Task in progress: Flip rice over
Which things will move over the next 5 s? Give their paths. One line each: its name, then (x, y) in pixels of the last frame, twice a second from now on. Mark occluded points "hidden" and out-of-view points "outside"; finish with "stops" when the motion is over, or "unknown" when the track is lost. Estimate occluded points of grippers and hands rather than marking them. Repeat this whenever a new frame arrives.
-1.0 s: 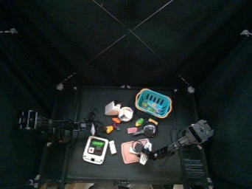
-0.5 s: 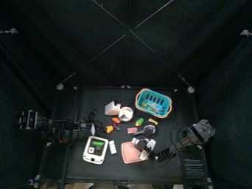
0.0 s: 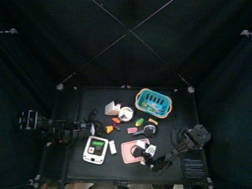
white rice box: (141, 145) (139, 144) (140, 146) (141, 148) (142, 149) (143, 149) (142, 150) stops
robot's right gripper: (145, 148) (141, 149) (142, 151) (143, 153) (144, 154) (145, 154) (144, 155) (144, 154) (142, 154) (140, 153) (140, 151)

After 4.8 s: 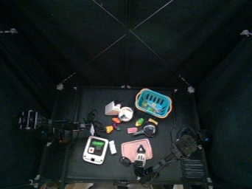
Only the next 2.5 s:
robot's right gripper: (140, 152) (142, 150) stops

